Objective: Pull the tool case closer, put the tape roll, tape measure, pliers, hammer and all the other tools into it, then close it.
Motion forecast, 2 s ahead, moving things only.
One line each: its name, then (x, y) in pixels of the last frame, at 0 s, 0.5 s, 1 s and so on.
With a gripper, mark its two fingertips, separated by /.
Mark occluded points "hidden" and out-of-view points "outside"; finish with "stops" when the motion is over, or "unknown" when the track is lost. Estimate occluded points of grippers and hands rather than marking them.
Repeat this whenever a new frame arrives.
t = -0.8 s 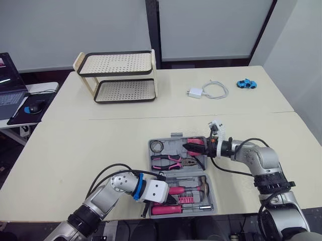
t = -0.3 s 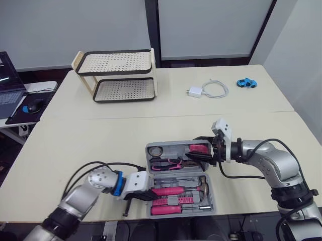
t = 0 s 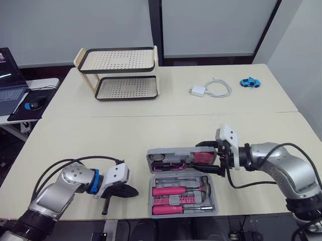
grey tool case: (182, 182) (185, 195) stops
left gripper: (139, 193)/(138, 194) (126, 182)/(125, 183) (137, 186)/(137, 188) (151, 186)/(151, 187) (153, 184)/(153, 186)
right gripper: (187, 166)/(195, 146) (229, 220)/(222, 185) (235, 193)/(233, 178) (221, 187)/(221, 185) (218, 187)/(218, 184)

